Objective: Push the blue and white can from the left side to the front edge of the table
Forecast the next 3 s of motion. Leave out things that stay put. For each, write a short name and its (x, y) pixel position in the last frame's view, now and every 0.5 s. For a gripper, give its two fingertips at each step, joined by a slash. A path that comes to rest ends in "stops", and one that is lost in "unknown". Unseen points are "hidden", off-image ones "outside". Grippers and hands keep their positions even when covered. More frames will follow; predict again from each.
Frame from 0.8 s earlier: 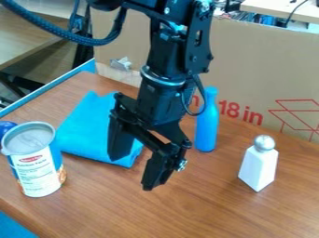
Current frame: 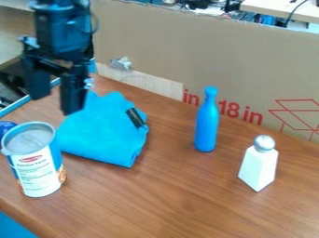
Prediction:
blue and white can: (34, 159) (34, 159) (34, 159) (45, 166) (77, 186) (146, 218) (174, 230)
black robot gripper: (40, 97)/(71, 113) (7, 90)/(22, 104) (0, 98)/(4, 113) (3, 118)/(14, 136) (29, 145)/(49, 166) (89, 184)/(113, 202) (113, 184)/(144, 200)

